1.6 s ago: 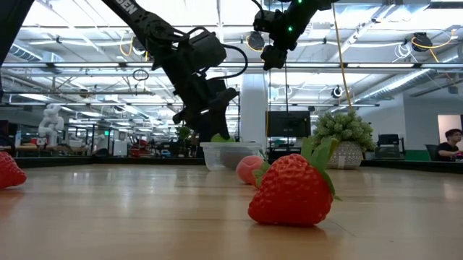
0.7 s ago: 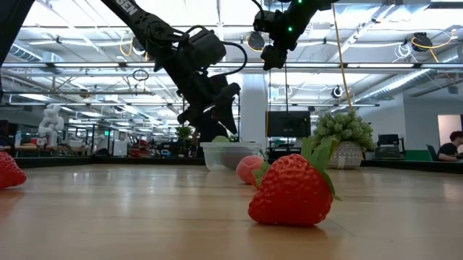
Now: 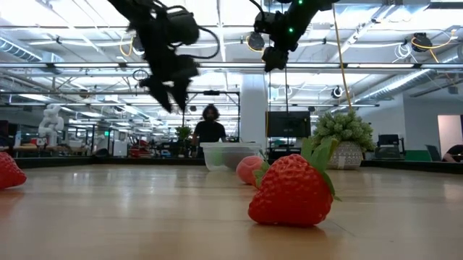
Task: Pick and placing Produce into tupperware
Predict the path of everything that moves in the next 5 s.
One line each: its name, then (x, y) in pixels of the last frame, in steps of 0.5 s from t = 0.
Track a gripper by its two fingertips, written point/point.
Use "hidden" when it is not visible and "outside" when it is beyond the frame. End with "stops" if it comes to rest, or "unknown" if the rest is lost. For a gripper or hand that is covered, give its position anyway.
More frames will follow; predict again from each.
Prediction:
robot's left gripper: (168, 113)/(181, 113) (104, 94)/(121, 90) (36, 100)/(61, 90) (19, 124)/(38, 117) (9, 133)/(25, 129) outside/(11, 148) outside/(4, 160) outside/(14, 165) outside outside outside

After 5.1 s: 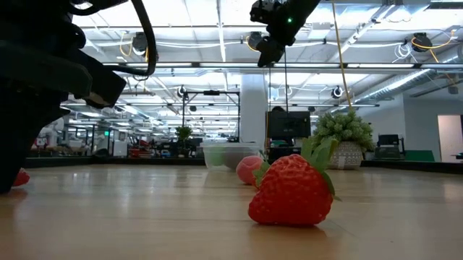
red toy strawberry: (7, 170) (94, 143) (182, 116) (205, 116) (216, 129) (226, 141) (225, 141) (225, 147) hidden hidden hidden
robot's left gripper: outside/(0, 190) (105, 128)/(116, 129) (183, 124)/(191, 123) (209, 117)/(216, 113) (222, 132)/(229, 128) (226, 147)/(233, 145) (226, 145)/(232, 143) (227, 145)/(235, 142) (211, 121)/(219, 120) (134, 61)/(145, 59) (115, 42)/(125, 37)
robot's right gripper: (260, 66)/(265, 58) (263, 65)/(267, 56) (270, 67)/(273, 57) (273, 70)/(275, 60) (271, 60)/(273, 49) (273, 61)/(276, 50) (275, 63)/(278, 52) (275, 63)/(278, 52) (275, 63)/(278, 52) (257, 55)/(259, 45) (251, 21)/(253, 15)

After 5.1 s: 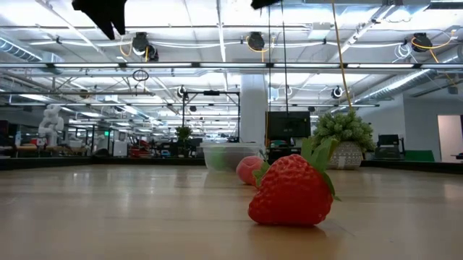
robot's left gripper: (112, 40)/(122, 36) (108, 33)/(117, 28) stops
robot's right gripper: (252, 8)/(254, 3) outside outside outside/(256, 8) (274, 103)/(270, 112) (264, 136)/(261, 144) (254, 135)/(252, 143) (254, 155)/(253, 160) (263, 171)/(261, 174) stops

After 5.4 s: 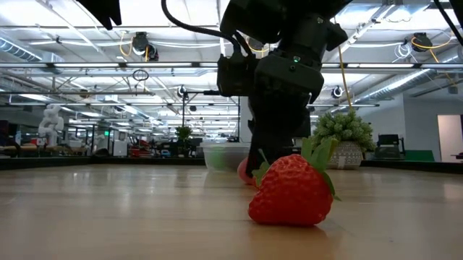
pink toy peach: (252, 170) (252, 170) (252, 170) (244, 136) (237, 122) (229, 121) (230, 133) (235, 140) (235, 142) (234, 144) (233, 146)
robot's right gripper: (252, 167)/(251, 172) (254, 169)/(254, 173) (254, 169)/(254, 172) (249, 150)/(248, 154) (224, 94)/(226, 99) (219, 98)/(223, 100) (225, 130)/(228, 130) (235, 144)/(239, 144) (233, 143)/(238, 143) (227, 101)/(232, 106) (265, 66)/(263, 87)

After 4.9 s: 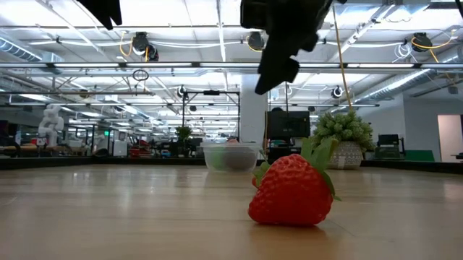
toy strawberry with stem: (271, 178) (271, 178) (271, 178) (271, 178) (272, 178) (273, 178) (273, 178) (274, 177) (274, 177) (270, 163) (264, 139)
robot's right gripper: (257, 71)/(256, 88) (262, 109)/(264, 128) (269, 148)/(273, 162) (263, 154)/(268, 169) (264, 161)/(268, 176) (265, 162)/(269, 176) (269, 169)/(271, 178) (273, 173)/(275, 181) (270, 174)/(272, 179) (269, 175)/(270, 179) (264, 164)/(266, 168)

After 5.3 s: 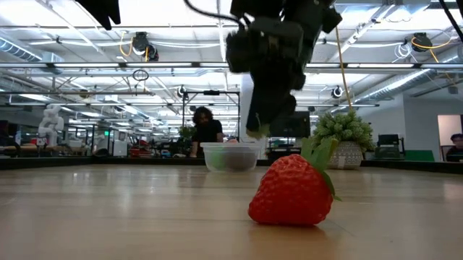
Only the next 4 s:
toy strawberry with stem: (260, 125) (244, 114) (227, 104) (235, 118) (243, 131) (249, 143) (246, 147) stops
robot's right gripper: (252, 127)/(255, 133) (223, 100)/(226, 105) (222, 103)/(226, 106) (227, 125)/(230, 127) (244, 141)/(248, 142) (246, 143)/(250, 144) (241, 140)/(247, 142) (225, 119)/(232, 125) (249, 97)/(249, 117)

